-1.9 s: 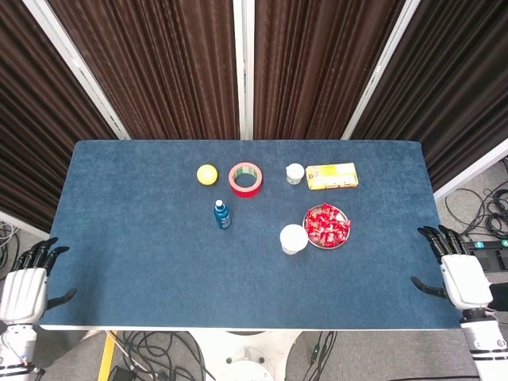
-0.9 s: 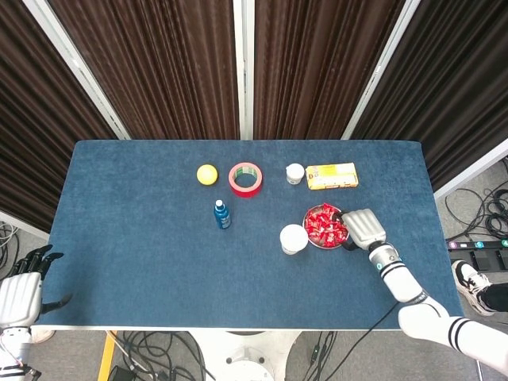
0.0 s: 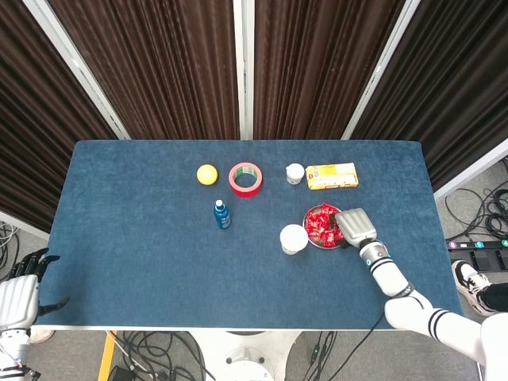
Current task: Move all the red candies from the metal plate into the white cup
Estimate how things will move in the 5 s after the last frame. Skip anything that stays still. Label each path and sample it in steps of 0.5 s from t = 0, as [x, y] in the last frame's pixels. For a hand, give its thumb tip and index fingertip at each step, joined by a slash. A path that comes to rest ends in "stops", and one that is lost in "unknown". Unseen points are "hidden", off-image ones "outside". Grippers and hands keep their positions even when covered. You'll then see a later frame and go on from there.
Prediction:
red wrapped candy: [337, 234] [337, 231] [319, 227] [298, 238] [293, 244] stops
red wrapped candy: [328, 210] [328, 210] hidden hidden hidden [328, 213] [326, 219] [323, 218] [307, 226] [292, 237] [289, 239]
right robot hand: [337, 241]/[330, 223] [333, 234]/[332, 226] [315, 232]/[311, 222] [301, 235]/[293, 220] [317, 232]/[307, 211] [331, 227]/[324, 208] [327, 226]/[323, 214] [323, 222]/[320, 214] [305, 230]/[302, 223] [302, 240]/[292, 217] [321, 241]/[309, 215]
left robot hand: [68, 298]/[60, 257] [67, 298]/[57, 259] [66, 298]/[55, 258] [64, 299]/[53, 259] [63, 300]/[52, 260] [65, 301]/[53, 262] [64, 302]/[53, 263] stops

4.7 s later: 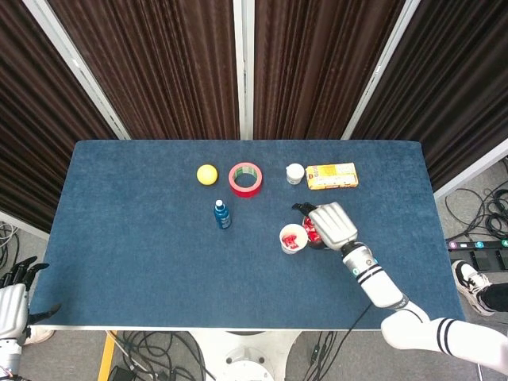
red wrapped candy: hidden [320, 228] [319, 231] [321, 229] [322, 221] [300, 234] [293, 240] stops
red wrapped candy: [316, 237] [316, 237] [314, 239] [312, 248] [312, 248] [312, 248] [312, 248] [312, 248] [312, 248] [321, 239] [334, 229]
right robot hand: [307, 241]/[293, 208] [329, 240]/[320, 220] [324, 239]/[315, 223] [322, 233]/[319, 225] [318, 225]/[317, 218] [297, 238]/[294, 232] [324, 240]/[316, 217] [326, 256]/[318, 237] [315, 253]/[310, 235] [324, 244]/[319, 233] [329, 233]/[329, 227]

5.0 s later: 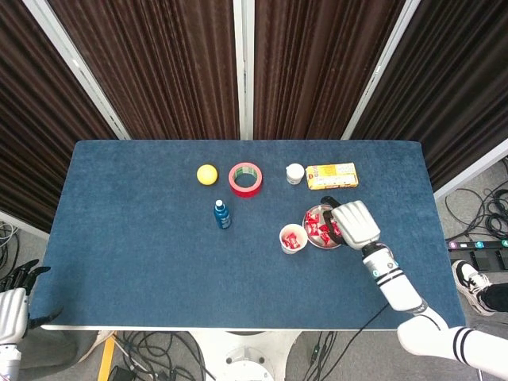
red wrapped candy: [334, 229] [298, 234] [295, 235] [292, 238] stops
red wrapped candy: [312, 218] hidden hidden hidden [312, 218] [312, 218] [311, 219] [310, 222] [312, 226] [317, 220] [291, 229]
right robot hand: [329, 233]/[329, 227] [303, 236]/[301, 228] [300, 237]/[298, 231] [301, 240]/[286, 201] [330, 232]/[320, 183] [332, 239]/[320, 209] [322, 237]/[311, 213] [316, 238]/[307, 216] [315, 232]/[309, 221] [317, 225]/[314, 217] [291, 234]/[286, 225]

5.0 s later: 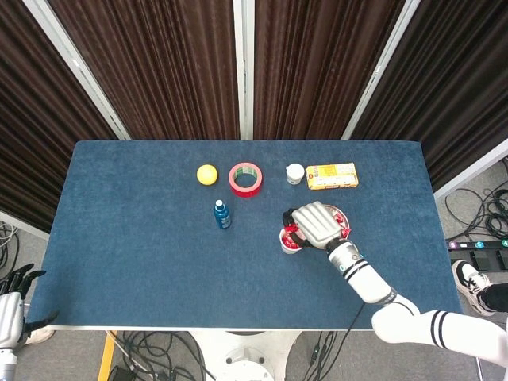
red wrapped candy: hidden hidden hidden [328, 236] [328, 236] [327, 236] [326, 233] [317, 225] [300, 231] [294, 233] [294, 233]
right robot hand: [291, 234]/[286, 225] [292, 239]/[286, 231] [294, 242]/[287, 233] [330, 240]/[321, 214] [335, 240]/[328, 221] [333, 241]/[326, 225] [330, 236]/[325, 226] [321, 229]/[315, 219] [309, 241]/[297, 222] [327, 237]/[317, 215] [340, 234]/[332, 215]

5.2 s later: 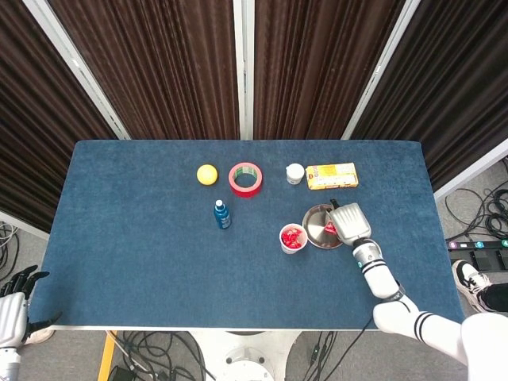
red wrapped candy: [331, 228] [329, 227] [325, 221] [297, 236] [294, 240] stops
red wrapped candy: hidden hidden hidden hidden [340, 233] [340, 233] [339, 233] [338, 233] [335, 231] [336, 230] [326, 227]
right robot hand: [337, 236]/[330, 217] [333, 233]/[326, 221] [329, 225]/[324, 215] [301, 240]/[295, 231] [318, 241]/[312, 228] [351, 239]/[345, 220] [346, 240]/[339, 221] [344, 240]/[337, 221] [341, 240]/[334, 221] [339, 237]/[333, 223] [329, 231]/[323, 220]

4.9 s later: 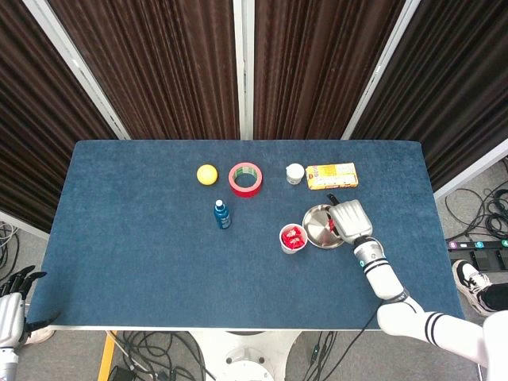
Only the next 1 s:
red wrapped candy: [333, 225] [301, 231] [292, 237]
right robot hand: [335, 230]/[329, 218] [306, 236]/[299, 225] [301, 240]/[287, 223]

